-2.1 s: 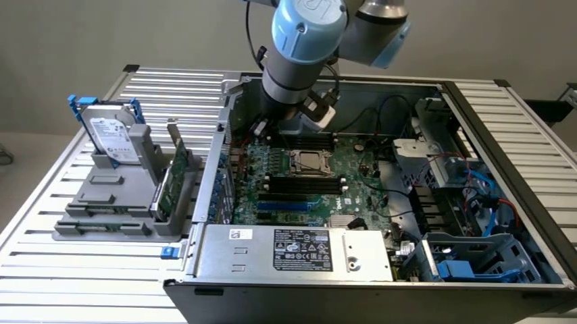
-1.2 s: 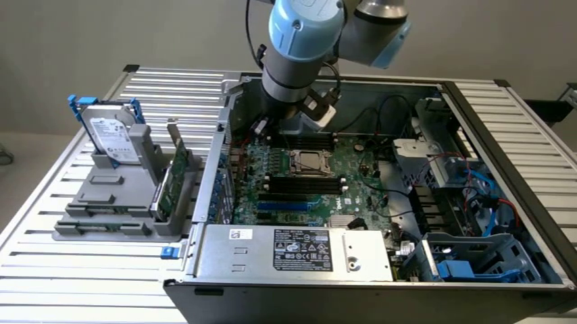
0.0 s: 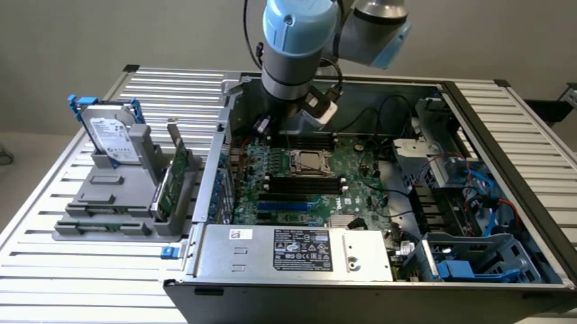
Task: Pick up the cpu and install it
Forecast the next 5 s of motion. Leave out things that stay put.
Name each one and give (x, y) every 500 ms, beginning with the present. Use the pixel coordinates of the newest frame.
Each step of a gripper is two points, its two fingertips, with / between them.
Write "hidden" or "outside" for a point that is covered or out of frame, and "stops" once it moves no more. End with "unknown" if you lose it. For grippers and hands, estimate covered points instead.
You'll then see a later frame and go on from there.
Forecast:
metal CPU socket lever: (288, 140) (290, 140) (293, 141) (300, 143) stops
gripper: (277, 127)/(277, 127) (281, 127)/(281, 127) (285, 128)/(285, 127) (290, 128)/(290, 127) (293, 128)/(293, 128) (296, 130)/(297, 130) (298, 132)/(298, 132) (299, 135)/(299, 135) stops

